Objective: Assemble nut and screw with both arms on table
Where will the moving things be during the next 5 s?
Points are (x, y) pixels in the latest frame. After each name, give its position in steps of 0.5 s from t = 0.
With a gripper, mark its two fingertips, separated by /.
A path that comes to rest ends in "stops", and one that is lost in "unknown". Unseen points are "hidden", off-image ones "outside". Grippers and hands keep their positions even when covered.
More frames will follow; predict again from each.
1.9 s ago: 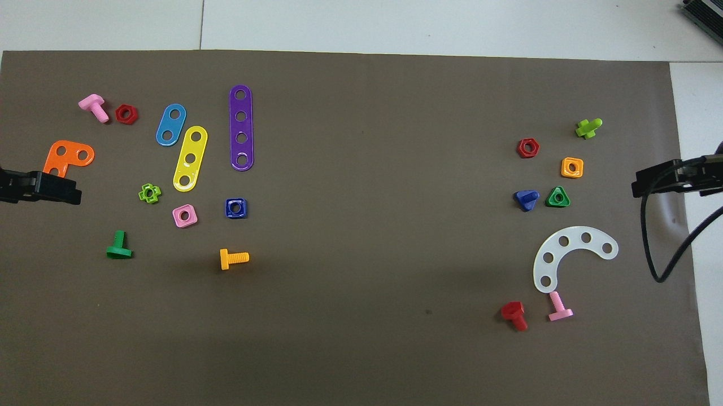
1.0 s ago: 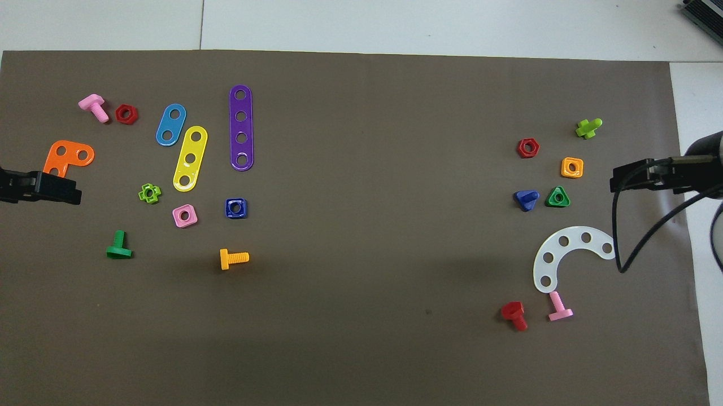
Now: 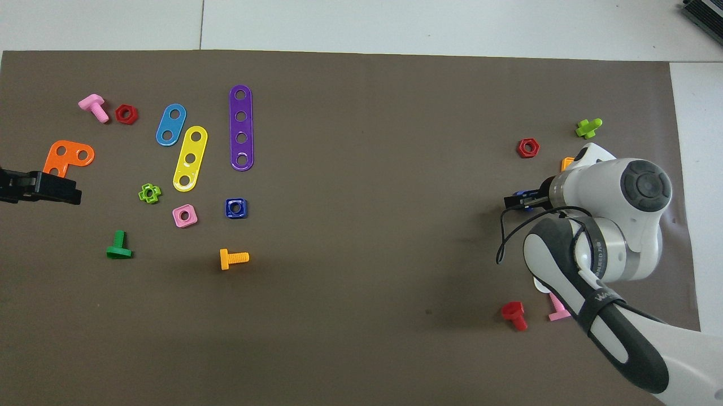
blue triangular-head screw: (526, 200) (526, 200) (526, 200) (526, 200) (521, 175) (427, 174) hidden hidden hidden (334, 198) (334, 198)
robot's left gripper: (74, 197)/(14, 196) (74, 197)/(14, 196) (74, 197)/(14, 196) (74, 197)/(14, 196) (74, 197)/(14, 196) (74, 197)/(14, 196) (75, 196)/(16, 195) (76, 196)/(17, 195) (118, 191)/(61, 195) (199, 176)/(152, 180) (241, 194)/(204, 203)
robot's right gripper: (547, 194)/(510, 201) (544, 192)/(516, 198) (536, 193)/(520, 197) (531, 194)/(524, 196) (532, 168)/(523, 169) (426, 166)/(416, 165) (361, 184)/(352, 183) (338, 192)/(330, 190) (357, 180)/(322, 172) (462, 137)/(416, 120) (573, 150)/(522, 135)

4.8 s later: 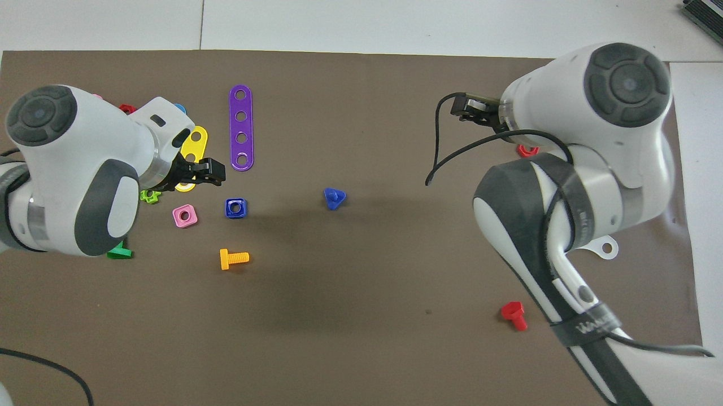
blue square nut: (236, 208) (236, 208) (236, 208) (236, 208) (236, 208) (236, 207) (268, 195) (307, 190) (332, 192) stops
robot's left gripper: (230, 188)/(191, 195) (252, 197)/(219, 206) (249, 196)/(219, 203) (247, 202)/(222, 207) (245, 204)/(224, 208) (244, 204)/(225, 207) (262, 187)/(241, 189) (322, 187)/(301, 191) (339, 191)/(319, 194) stops
robot's right gripper: (544, 137)/(495, 122) (615, 183)/(559, 172) (672, 200)/(615, 194) (697, 192)/(636, 188) (693, 189)/(633, 185) (692, 189)/(632, 185) (689, 189)/(629, 185) (686, 191)/(626, 188) stops

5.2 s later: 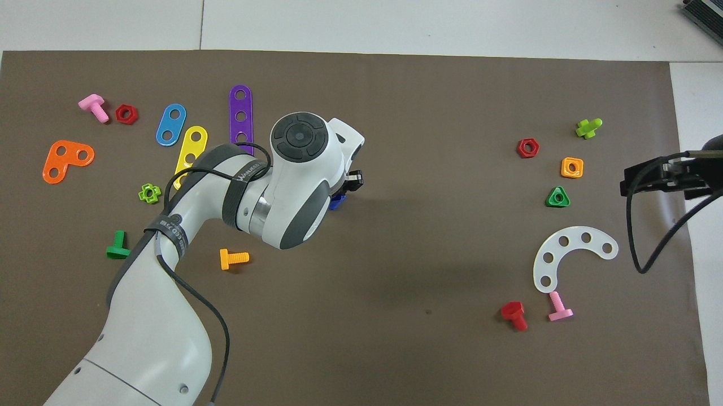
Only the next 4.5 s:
robot's left gripper: (341, 189)/(321, 193) (343, 190)/(323, 194) (343, 192)/(324, 195) (342, 196)/(323, 199) (352, 192)/(313, 198) (301, 146)/(259, 158) (173, 146)/(122, 152) (109, 172)/(54, 177) (101, 173)/(41, 175) (99, 175)/(39, 172)

